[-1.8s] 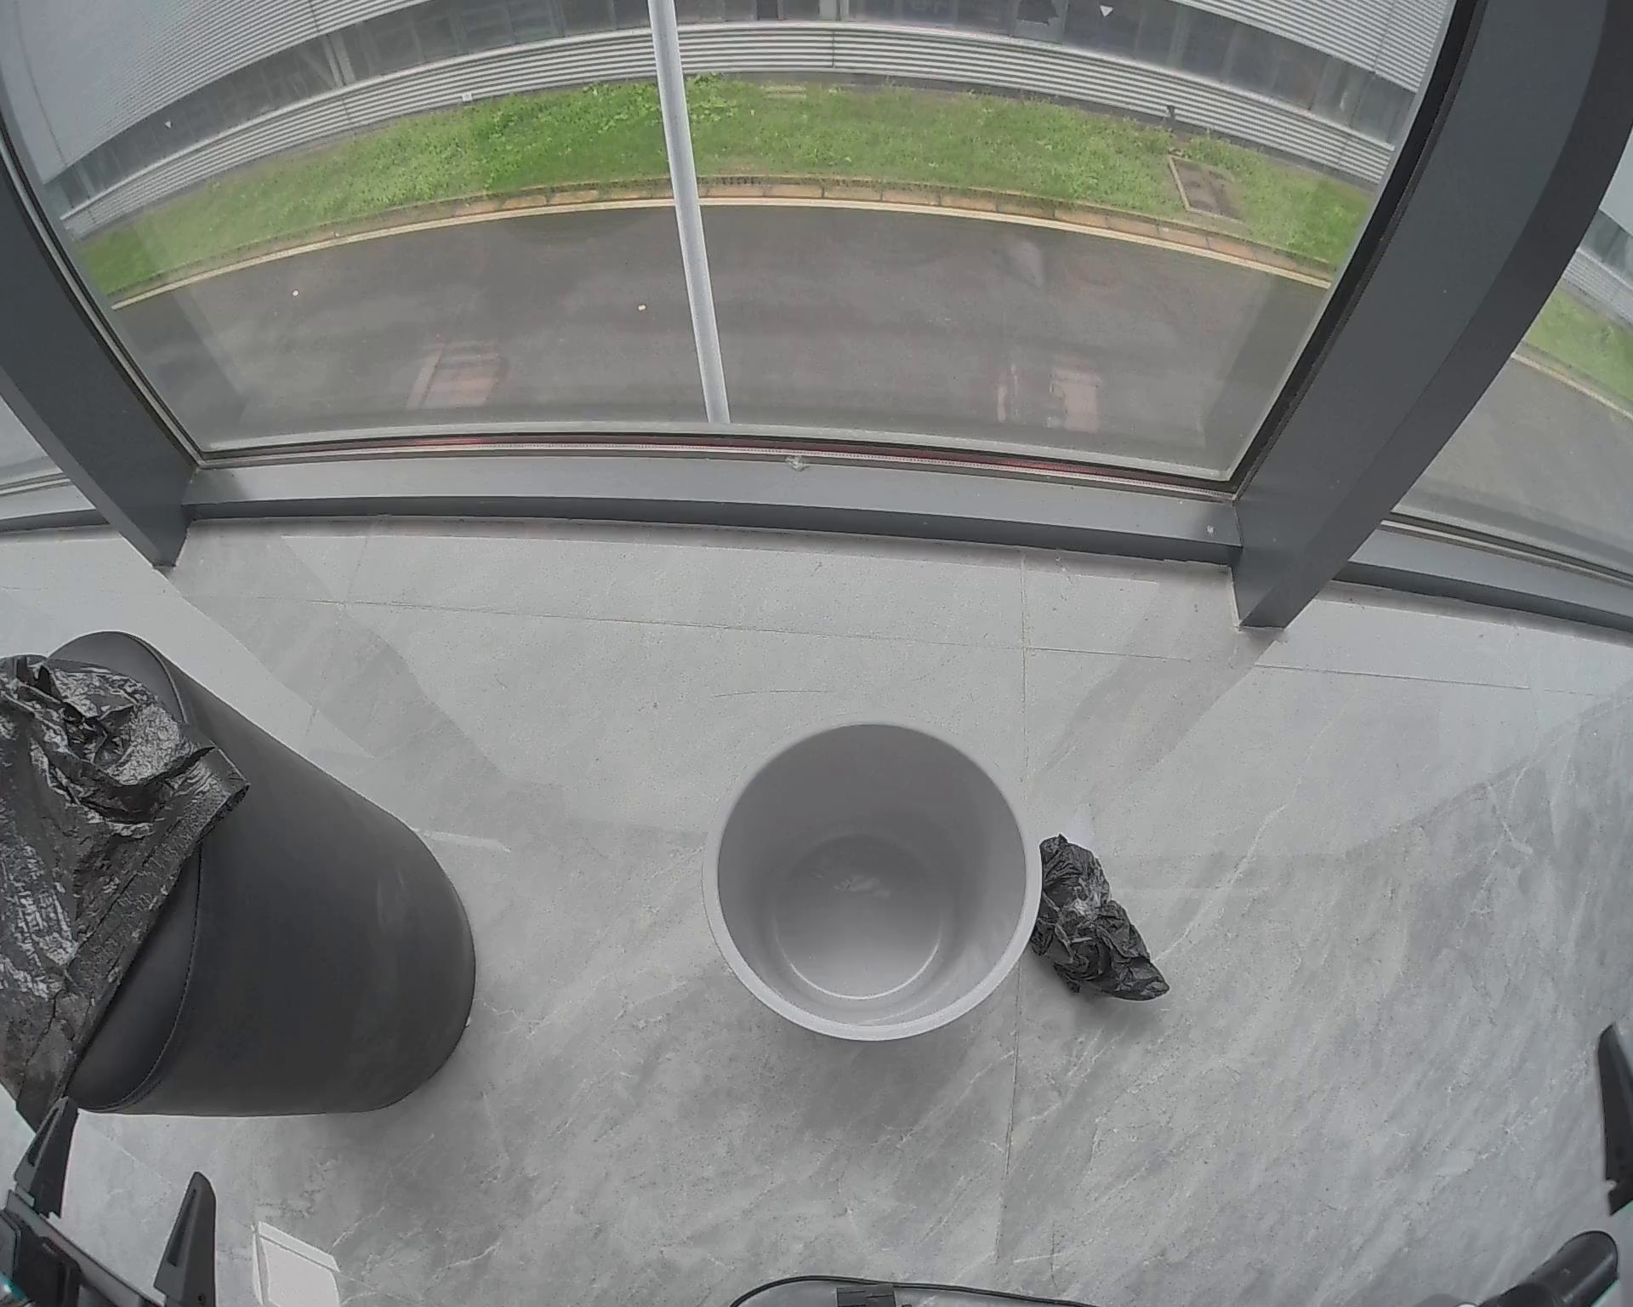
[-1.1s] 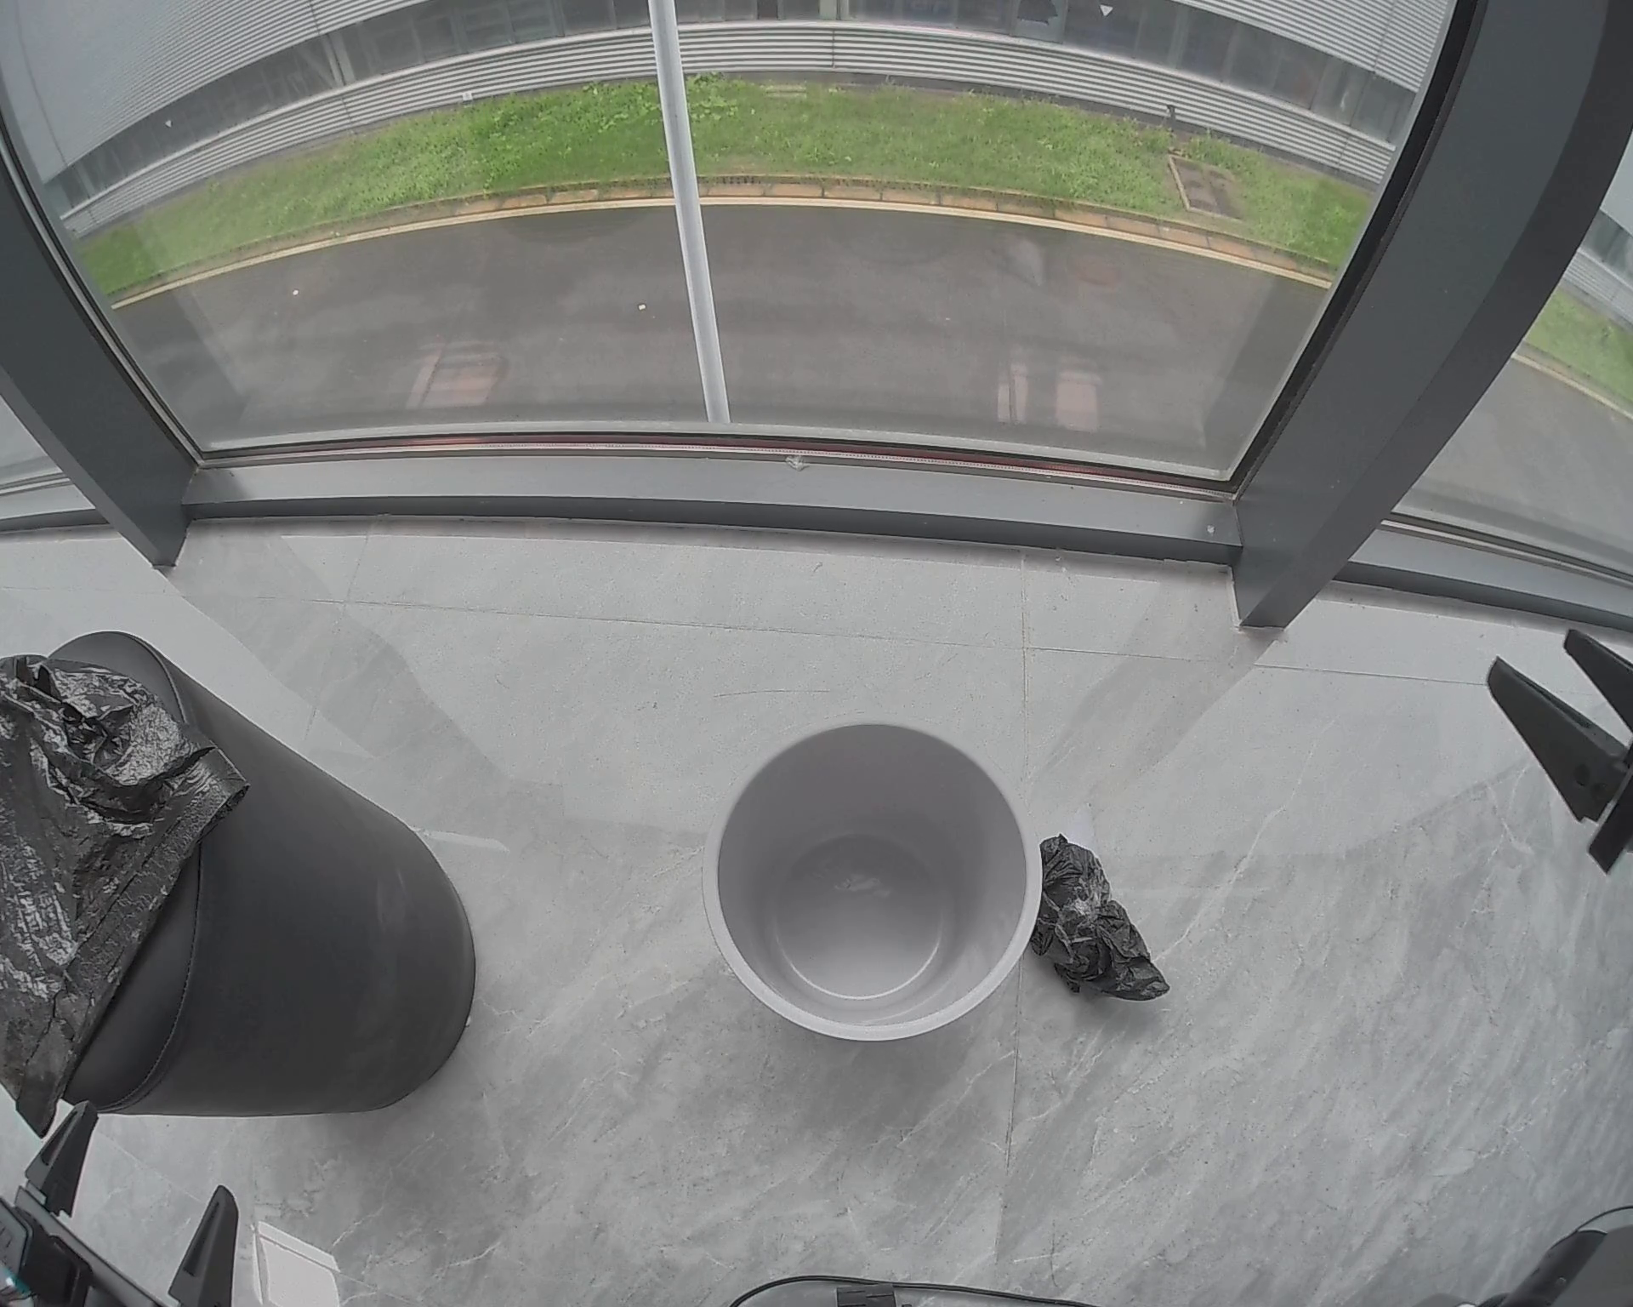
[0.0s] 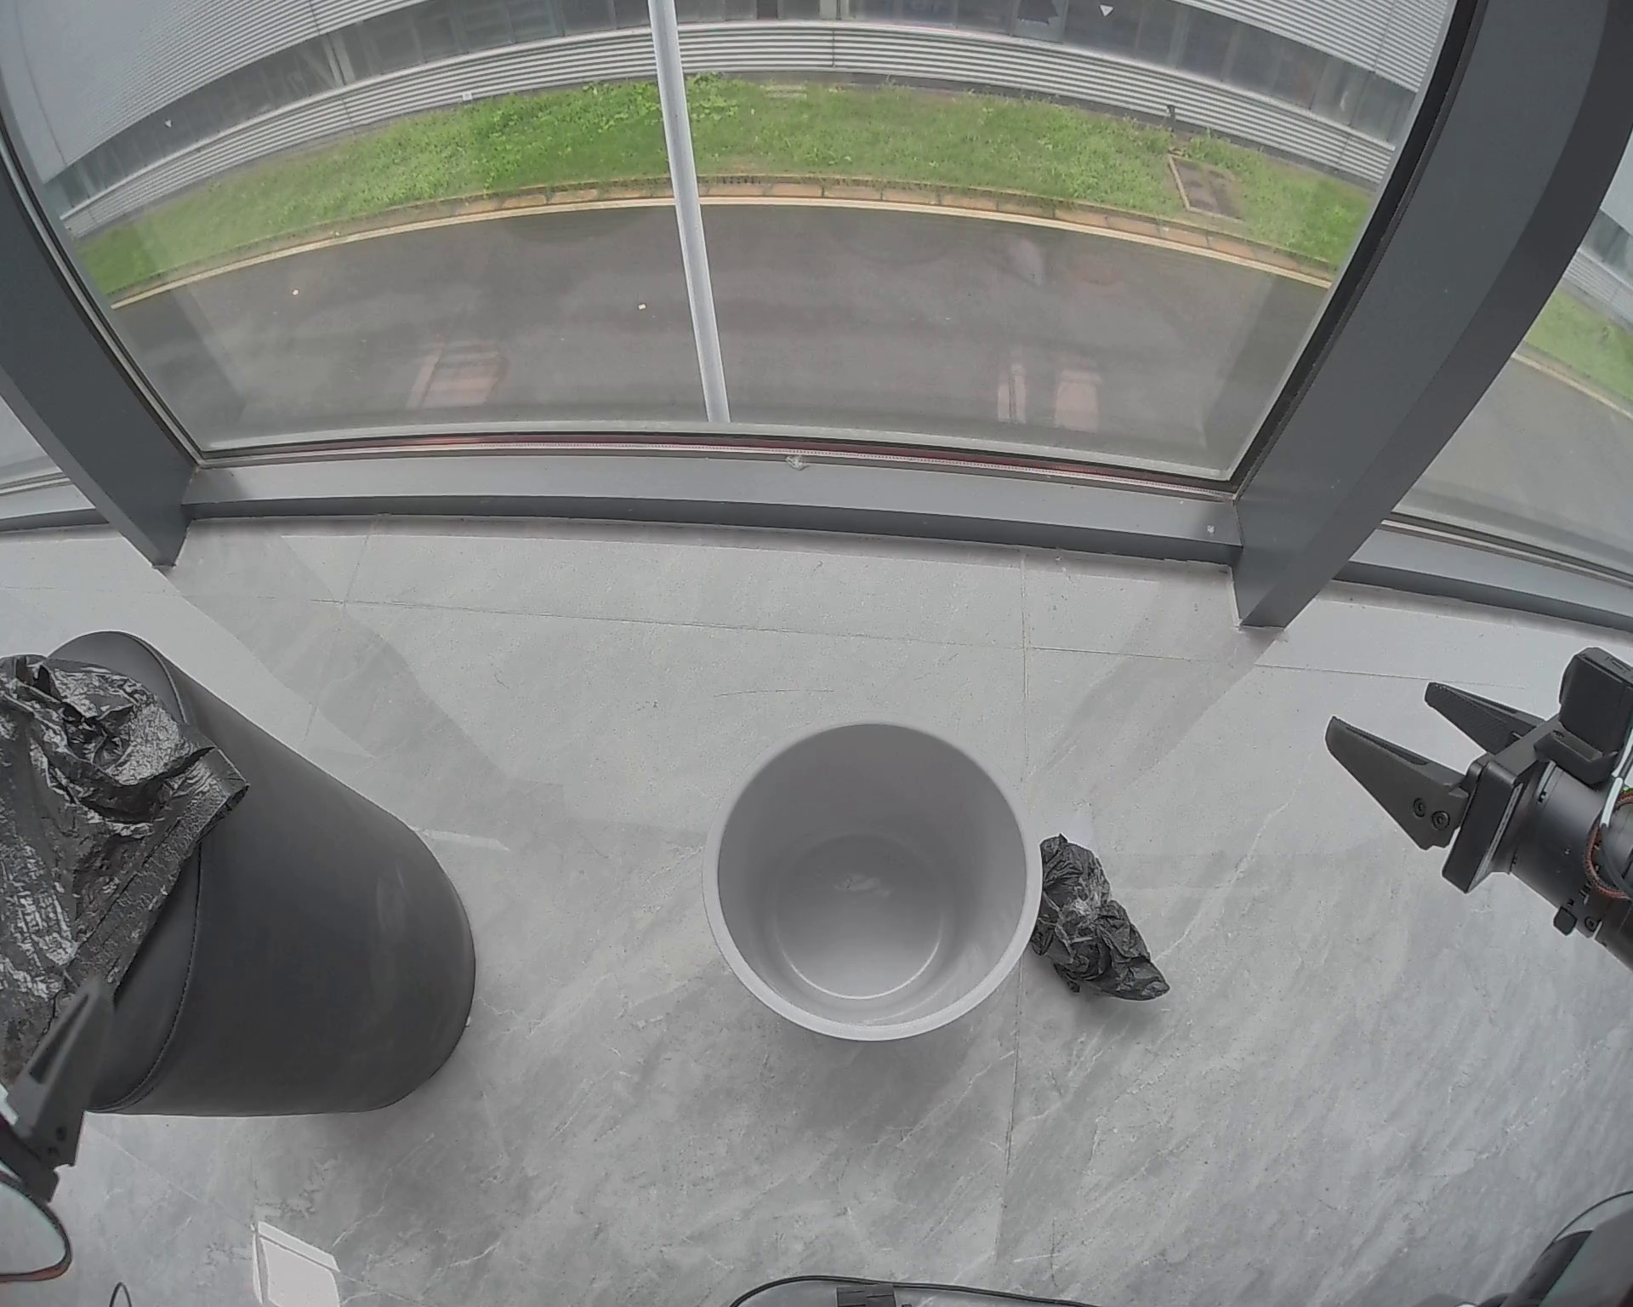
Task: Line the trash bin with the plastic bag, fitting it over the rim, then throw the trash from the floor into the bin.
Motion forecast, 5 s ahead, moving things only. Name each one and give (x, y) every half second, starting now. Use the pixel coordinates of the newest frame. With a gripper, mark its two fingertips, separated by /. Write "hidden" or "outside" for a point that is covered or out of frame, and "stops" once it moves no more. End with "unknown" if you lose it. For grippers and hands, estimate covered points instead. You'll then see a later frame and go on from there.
robot's left gripper: outside/(102, 982) (110, 811)/(232, 976) (96, 759)/(209, 915) (116, 746)/(224, 899) (143, 696)/(247, 838) (147, 696)/(249, 833) (136, 666)/(240, 796) (124, 670)/(227, 797) (123, 667)/(226, 792) (135, 665)/(232, 779) (183, 738)/(186, 742)
robot's right gripper: (1340, 727)/(1433, 694) (1334, 728)/(1428, 699) (1326, 721)/(1422, 699) (1314, 734)/(1412, 712) (1297, 729)/(1396, 711) (1287, 754)/(1387, 735) stops

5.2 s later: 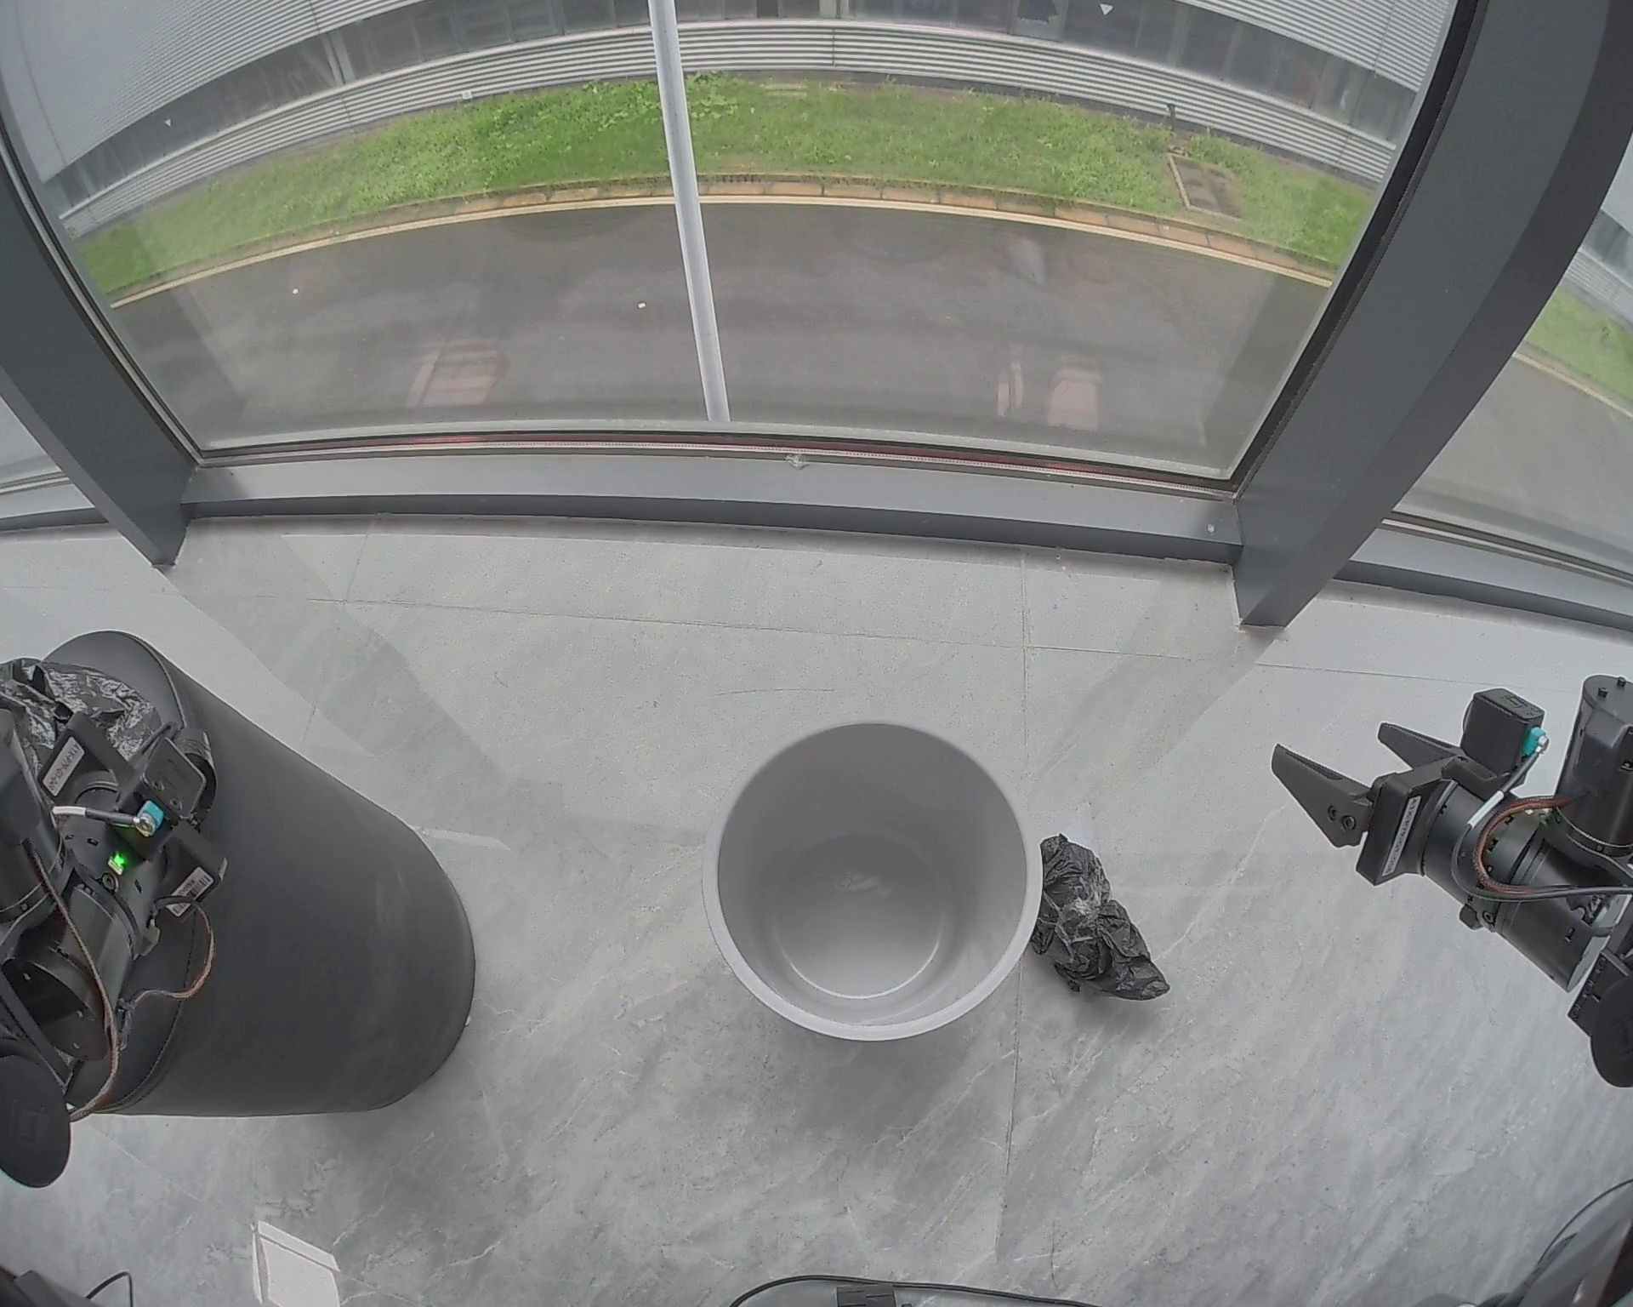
black plastic bin liner: (77, 853) (59, 860) (122, 837) (296, 753) (559, 717) (612, 707) (635, 664) (605, 638) (569, 615) (533, 592) (571, 660)
robot's left gripper: (178, 735)/(181, 739) (134, 613)/(138, 613) (252, 576)/(253, 572) (430, 516)/(428, 508) (509, 507)/(506, 497) (603, 519)/(605, 512) (659, 429)/(663, 422) (615, 366)/(619, 358) (564, 329)/(568, 321) (544, 314)/(548, 306) (541, 325)/(545, 317)
robot's right gripper: (1283, 755)/(1383, 735) (1288, 748)/(1388, 728) (1277, 754)/(1379, 729) (1255, 774)/(1361, 739) (1084, 716)/(1228, 695) (849, 807)/(1029, 747) (671, 1008)/(857, 914) (672, 955)/(837, 876) (626, 854)/(790, 796) (620, 860)/(767, 801) (701, 859)/(708, 856)

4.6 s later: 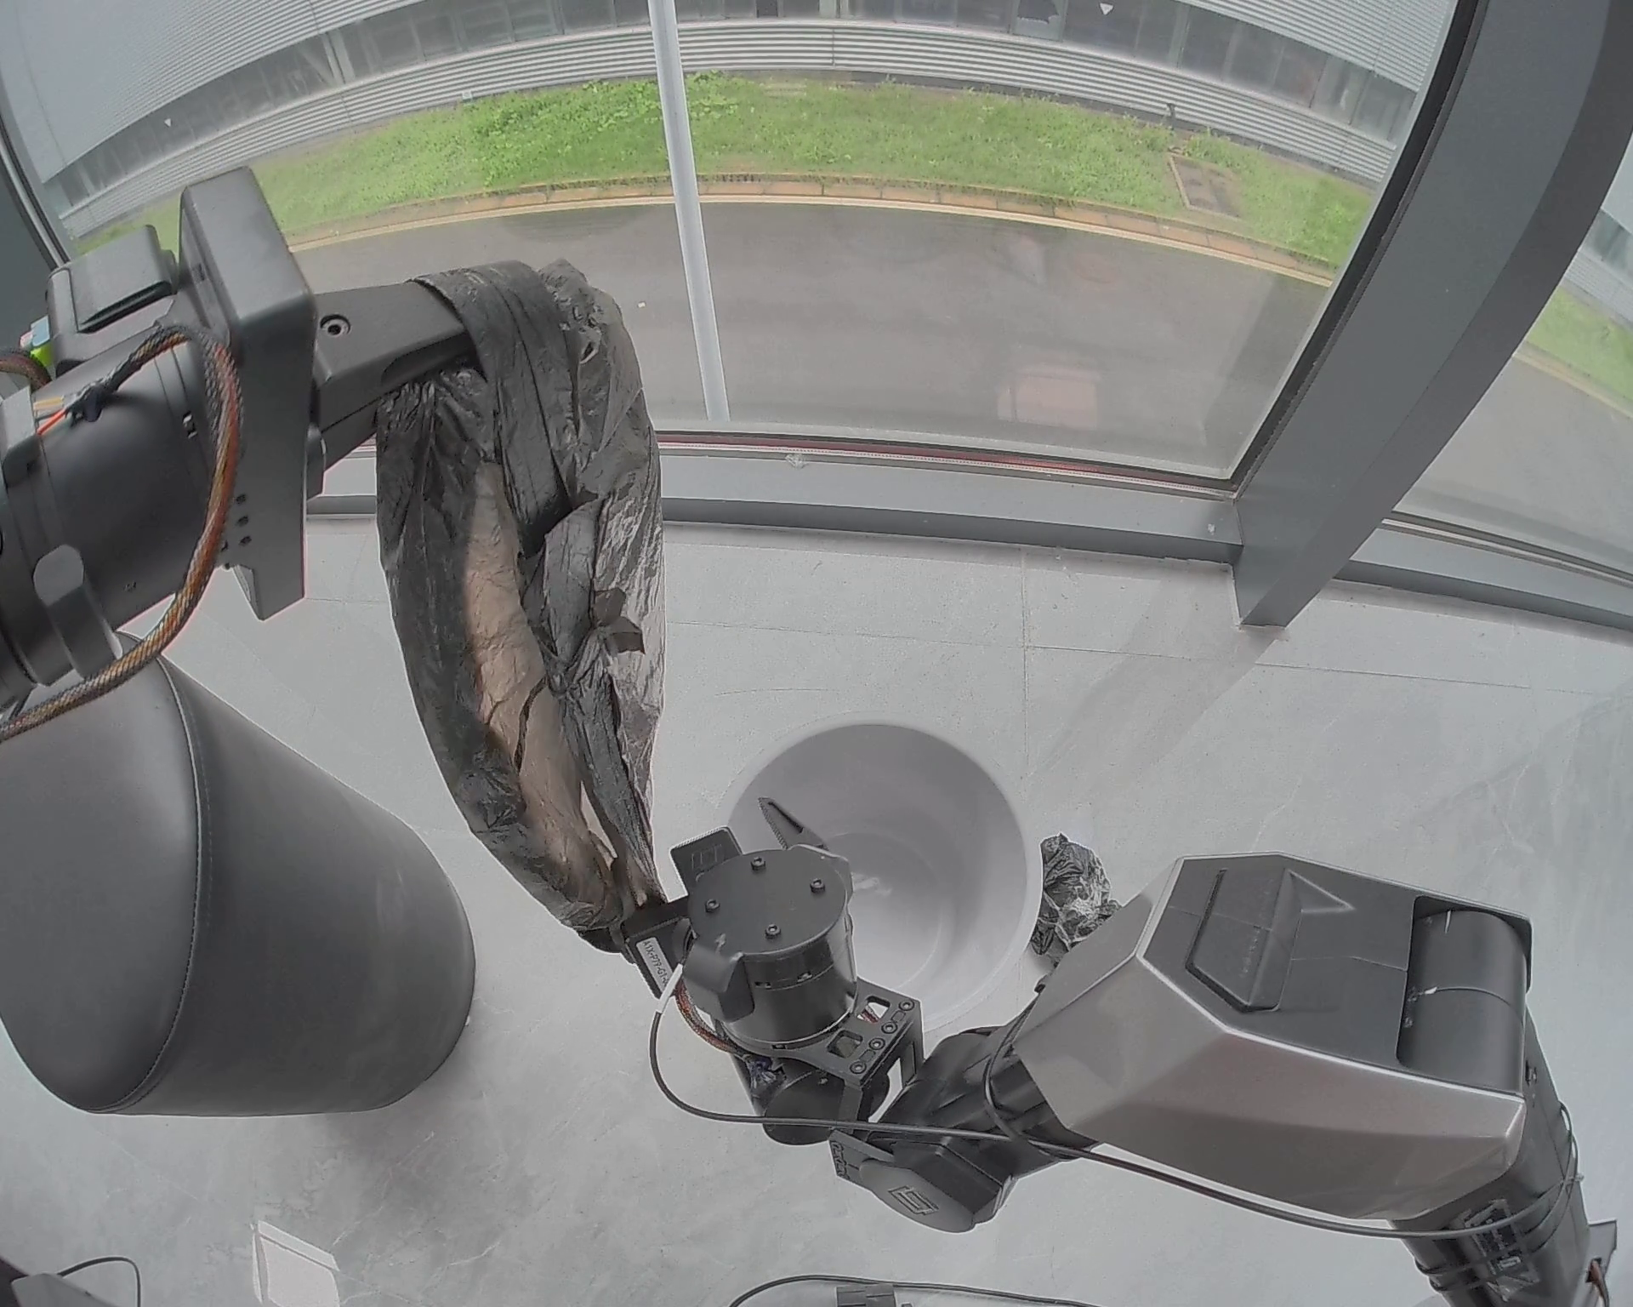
black plastic bin liner: (526, 587) (583, 678) (640, 769) (697, 860) (745, 866) (793, 872) (814, 872) (796, 863) stops
robot's left gripper: (543, 312)/(546, 304) (537, 339)/(541, 331) (489, 415)/(492, 408) (503, 539)/(505, 533) (580, 632)/(581, 625) (671, 659)/(673, 653) (702, 694)/(703, 689) (717, 720)/(719, 715) (723, 733)/(724, 729) (731, 757)/(733, 754) (705, 732)/(707, 728)
robot's right gripper: (628, 864)/(761, 811) (712, 881)/(718, 878) (869, 982)/(875, 976) (942, 1050)/(947, 1045) (949, 960)/(955, 956) (976, 935)/(982, 932) (931, 927)/(937, 925) (904, 933)/(909, 931) (882, 928)/(887, 927) (873, 941)/(878, 940) (862, 885)/(867, 884)

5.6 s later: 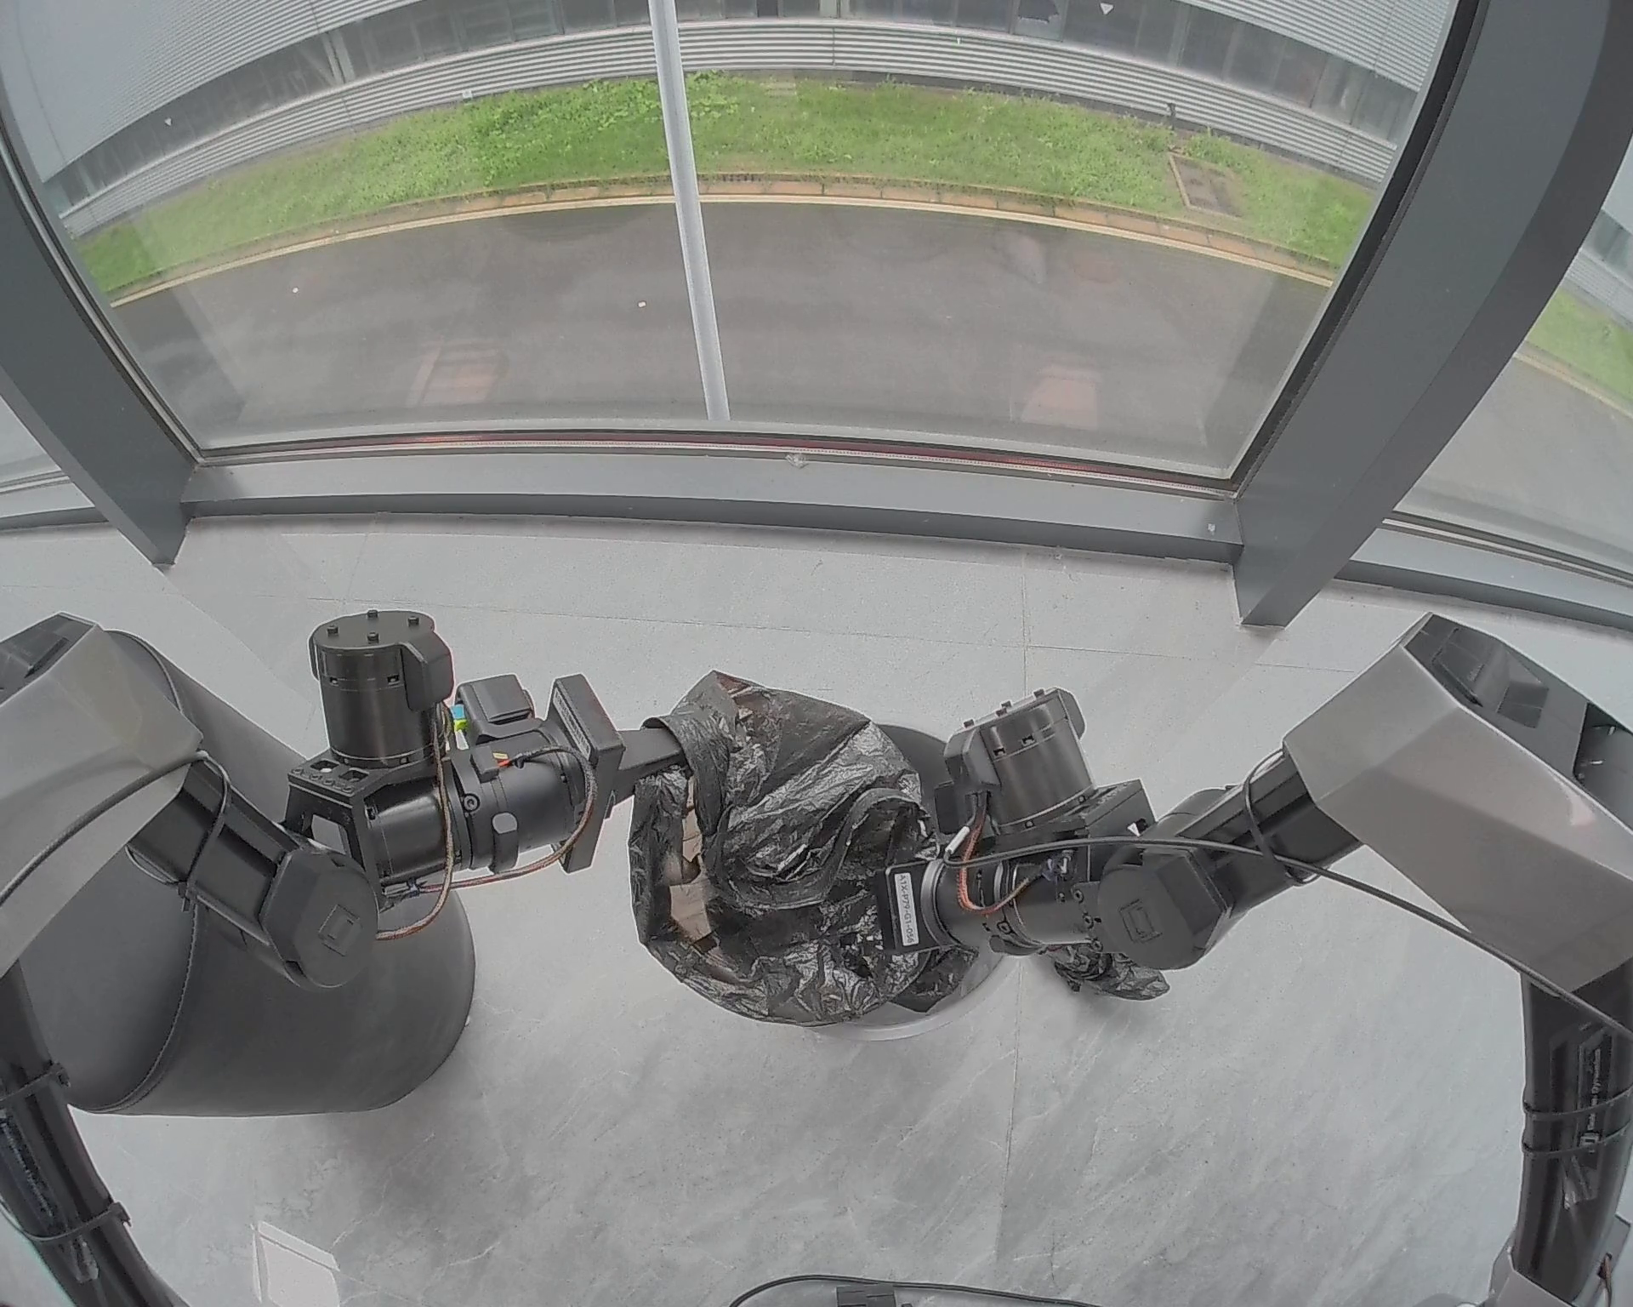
black plastic bin liner: (791, 855) (819, 868) (848, 896) (868, 910) (876, 912) (883, 917) (885, 918) (873, 899) (860, 881) stops
robot's left gripper: (705, 751)/(707, 748) (732, 805)/(734, 802) (764, 866)/(767, 864) (744, 894)/(747, 892) (749, 892)/(752, 890) (767, 919)/(771, 916) (770, 914)/(774, 911) (738, 870)/(741, 867) (720, 854)/(723, 851) stops
robot's right gripper: (883, 905)/(888, 904) (952, 941)/(957, 940) (987, 943)/(992, 942) (1041, 933)/(1046, 933) (1068, 933)/(1072, 933) (1057, 944)/(1061, 943) (1044, 922)/(1049, 922) (1034, 853)/(1038, 853) (1030, 845)/(1035, 844) (999, 852)/(1104, 839) (1023, 864)/(1130, 849)

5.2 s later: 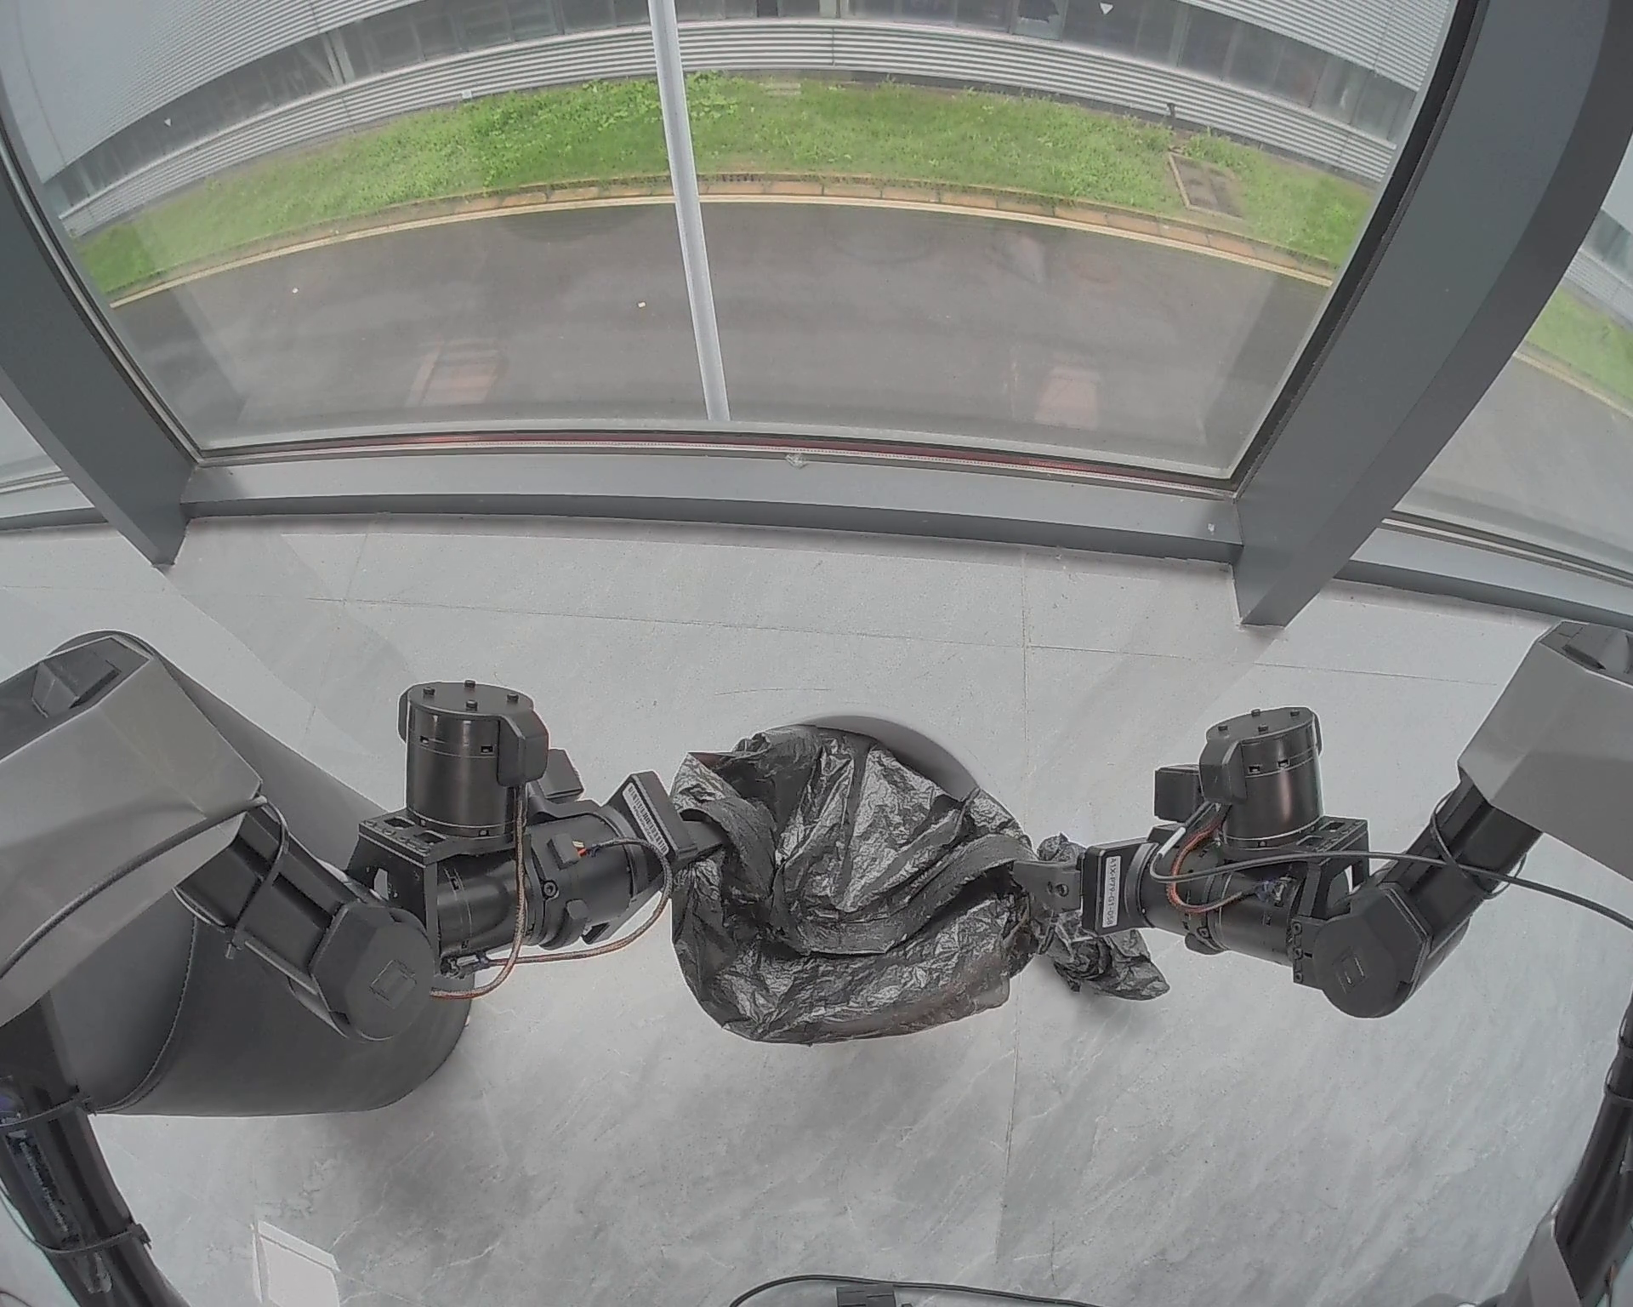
black plastic bin liner: (847, 883) (844, 882) (842, 881) (842, 881) (842, 881) (842, 881) (845, 881) (841, 875) (827, 869) (825, 861) (826, 853)
robot's left gripper: (724, 842)/(727, 840) (718, 826)/(721, 823) (719, 825)/(722, 822) (719, 825)/(722, 823) (718, 828)/(721, 825) (718, 829)/(721, 827) (718, 832)/(720, 829) (700, 821)/(703, 819) (674, 809)/(677, 807) (676, 814)/(679, 812) (694, 776)/(697, 774)
robot's right gripper: (1022, 869)/(1130, 851) (895, 872)/(1022, 823) (796, 912)/(927, 840) (807, 949)/(927, 873) (788, 952)/(906, 871) (769, 945)/(883, 868) (833, 893)/(841, 888) (869, 853)/(875, 849) (898, 796)/(905, 792) (943, 722)/(950, 719) (927, 691)/(934, 688)

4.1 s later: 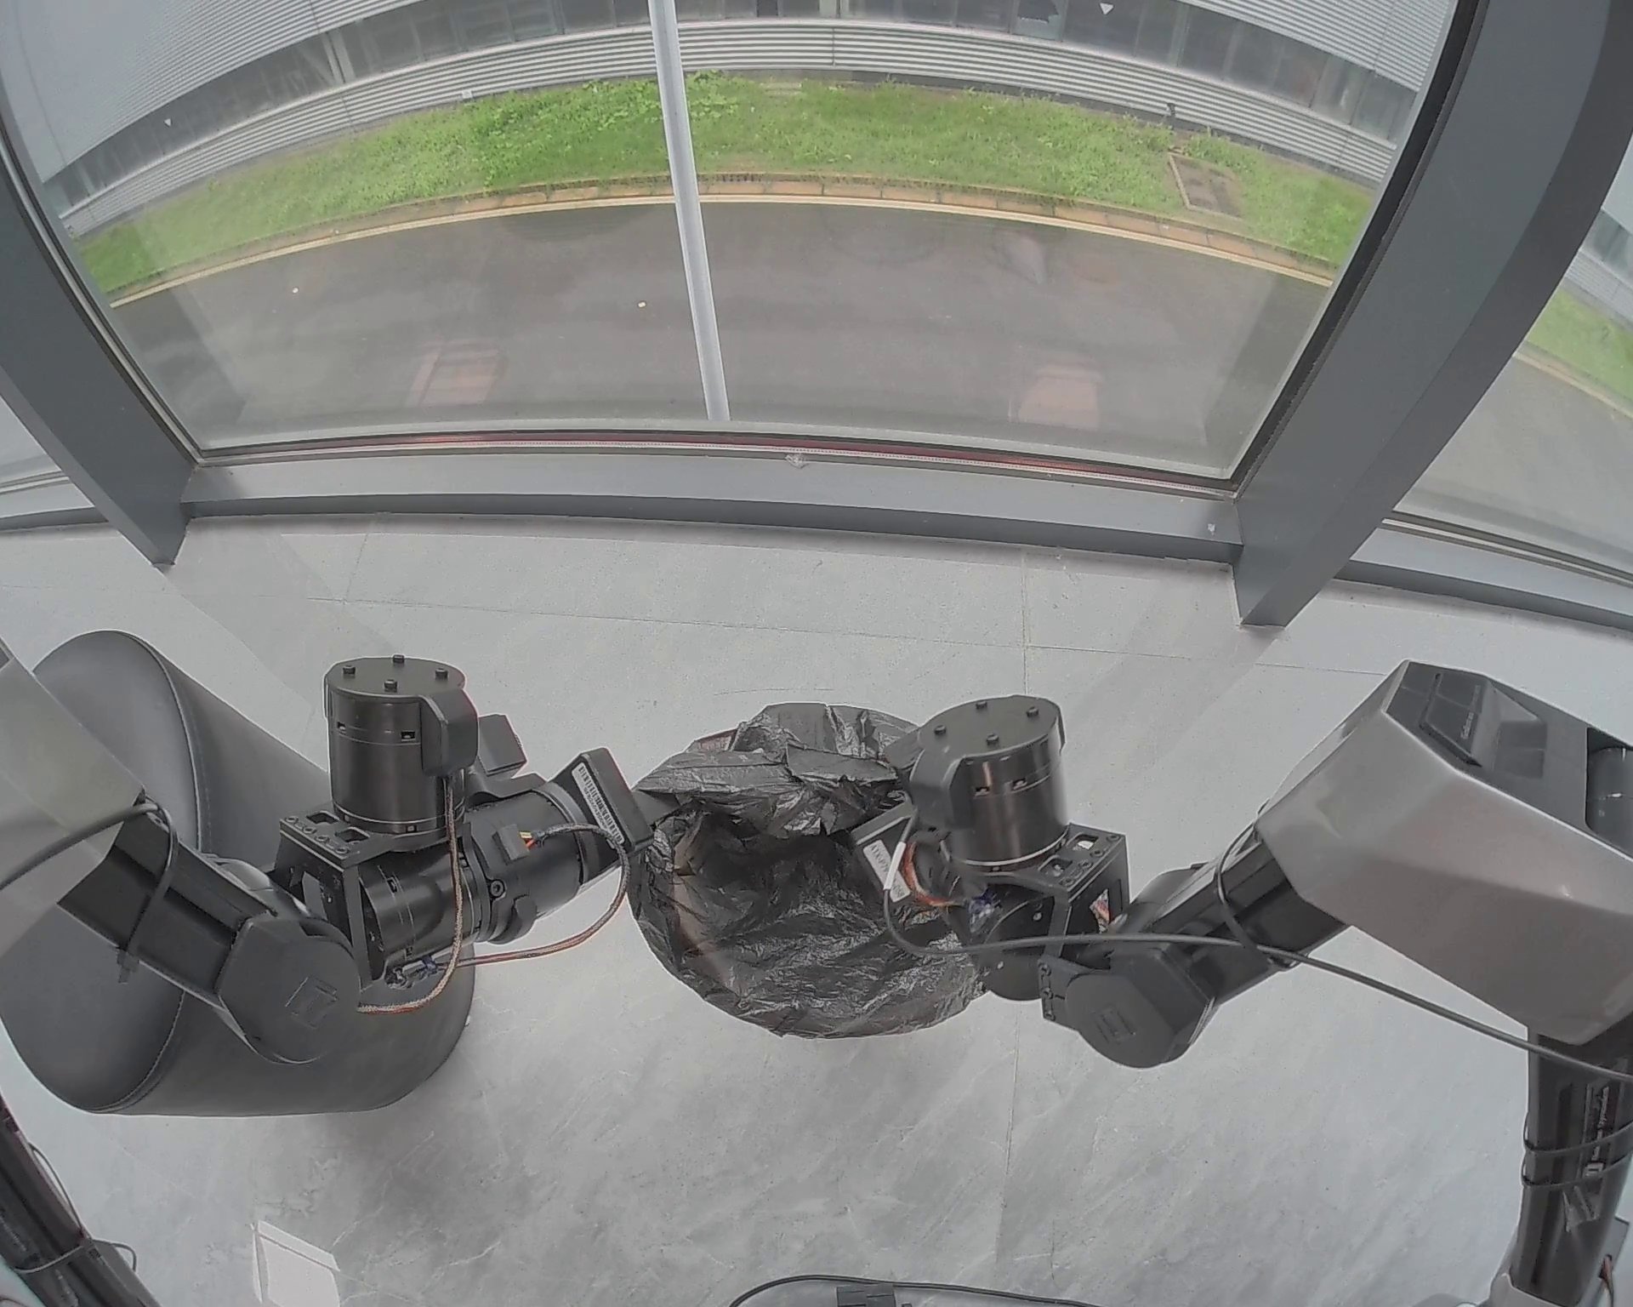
black plastic bin liner: (824, 868) (825, 859) (826, 851) stops
robot's left gripper: (673, 809)/(676, 806) (679, 810)/(683, 807) (689, 779)/(691, 777) (686, 784)/(689, 782) (672, 775)/(674, 773) (676, 778)/(678, 776) (663, 791)/(690, 770) (632, 811)/(711, 749) (588, 817)/(671, 760) (556, 809)/(634, 750) (559, 839)/(636, 782)
robot's right gripper: (917, 773)/(923, 769) (942, 716)/(948, 712) (924, 689)/(931, 686) (921, 676)/(927, 674) (920, 657)/(927, 655) (908, 655)/(915, 653) (886, 663)/(929, 650) (847, 670)/(974, 633) (848, 682)/(976, 644) (874, 664)/(1001, 629) (876, 664)/(1003, 629)

